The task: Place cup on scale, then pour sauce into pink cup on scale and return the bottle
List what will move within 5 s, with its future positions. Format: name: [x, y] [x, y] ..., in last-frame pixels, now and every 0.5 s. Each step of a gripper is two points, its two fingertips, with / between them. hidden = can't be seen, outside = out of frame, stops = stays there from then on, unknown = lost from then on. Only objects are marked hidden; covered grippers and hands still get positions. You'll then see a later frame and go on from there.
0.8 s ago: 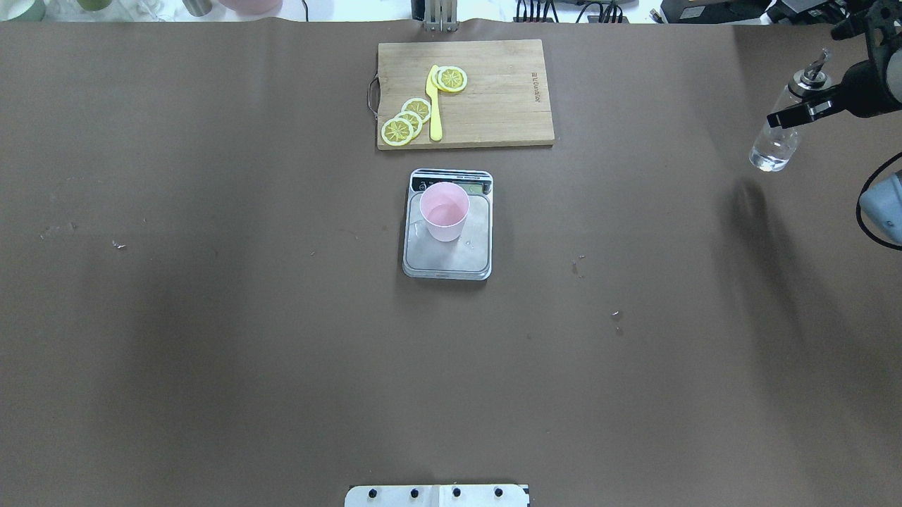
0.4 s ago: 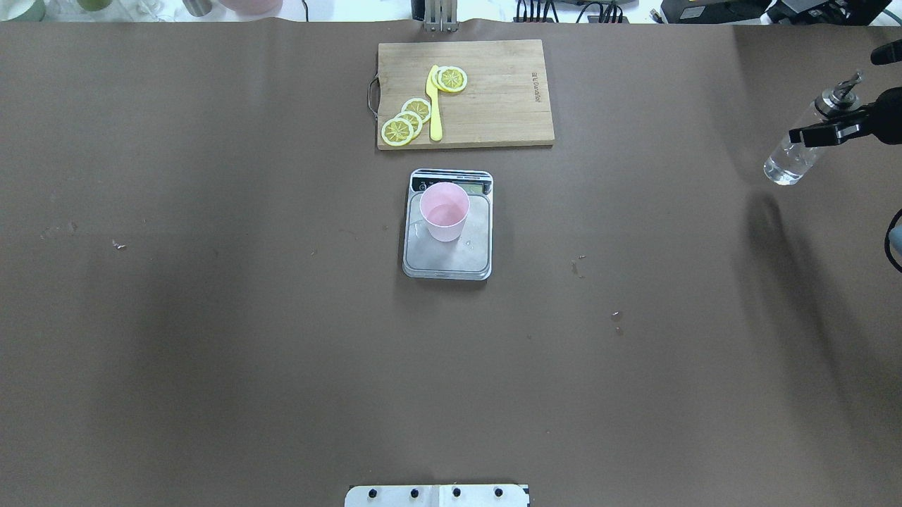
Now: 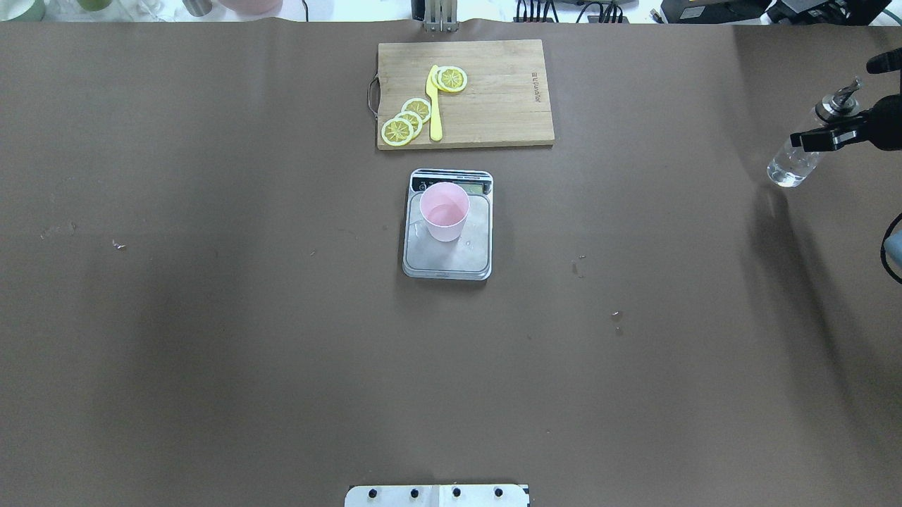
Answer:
clear glass bottle with metal pour spout: [813, 141] [801, 147] [794, 149] [787, 150] [785, 152] [784, 153] [784, 155] [787, 157] stops
robot's right gripper: [794, 139]/[824, 127] [782, 148]/[812, 135] [772, 150]/[802, 137] [768, 149]/[798, 136] [768, 149]/[797, 136] [766, 150]/[801, 135] [766, 152]/[809, 134] [781, 166]/[823, 147] [808, 191]/[851, 171] [876, 203]/outside outside

